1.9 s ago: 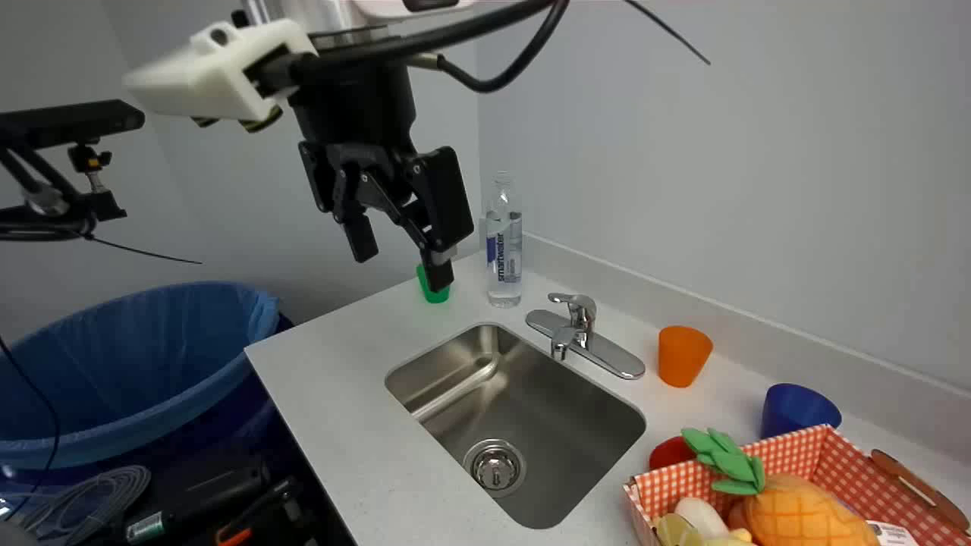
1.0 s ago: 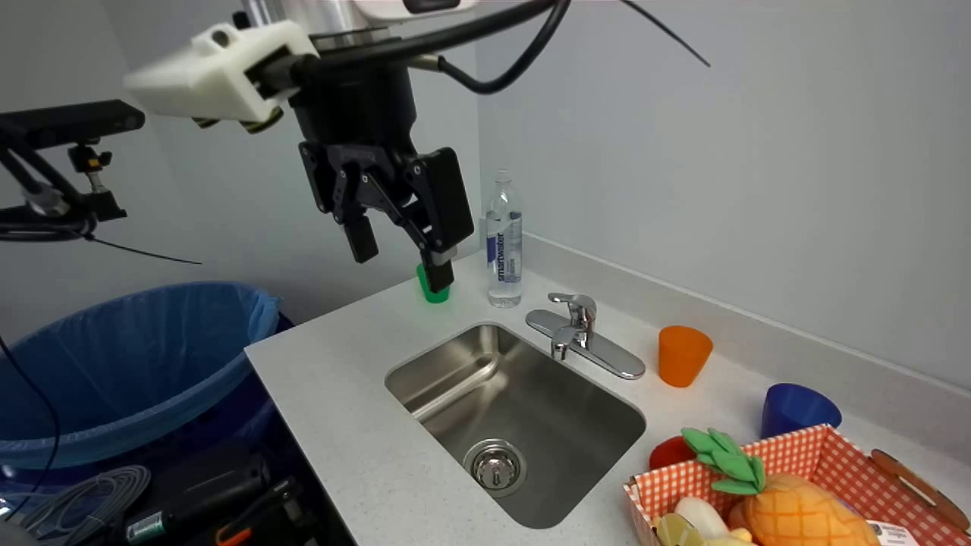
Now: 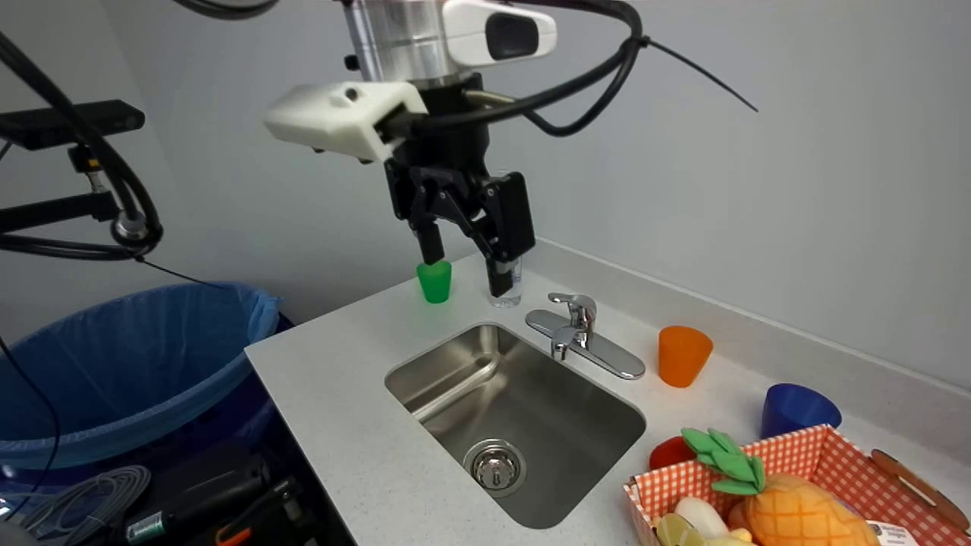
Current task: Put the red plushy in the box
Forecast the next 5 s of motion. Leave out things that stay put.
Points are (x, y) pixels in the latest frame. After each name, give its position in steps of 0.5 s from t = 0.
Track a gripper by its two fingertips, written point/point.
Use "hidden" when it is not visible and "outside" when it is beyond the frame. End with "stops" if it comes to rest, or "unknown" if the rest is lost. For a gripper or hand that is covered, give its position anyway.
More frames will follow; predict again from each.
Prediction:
gripper: (501, 291)/(438, 264) (585, 326)/(527, 295) (630, 349)/(575, 316) (630, 347)/(575, 315) (630, 358)/(579, 324) (663, 387)/(618, 351) (712, 433)/(664, 397) (721, 469)/(672, 430) (716, 460)/(688, 439) (722, 422)/(721, 422) (753, 394)/(745, 387)

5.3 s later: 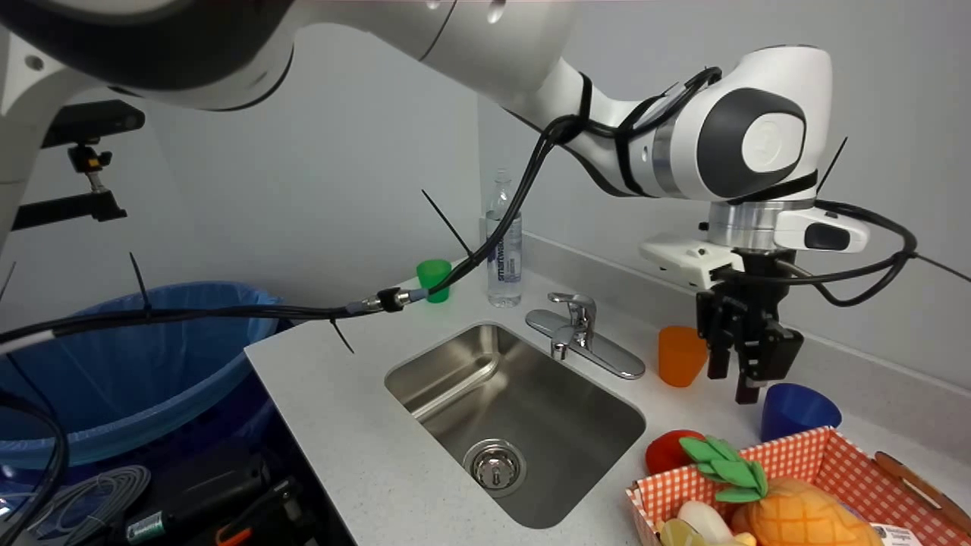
red plush tomato: (678, 455) (678, 455) (678, 455) (678, 455) (678, 455) (678, 455) (677, 454) (694, 436) (722, 406) (750, 376) (810, 407)
gripper: (748, 405)/(721, 383) (722, 435)/(676, 396) (705, 459)/(656, 421) (705, 457)/(656, 418) (705, 453)/(655, 414) (707, 455)/(657, 416) (701, 467)/(652, 427) (694, 464)/(671, 445) (699, 417)/(691, 410) (745, 371)/(736, 363) (818, 391)/(808, 381)

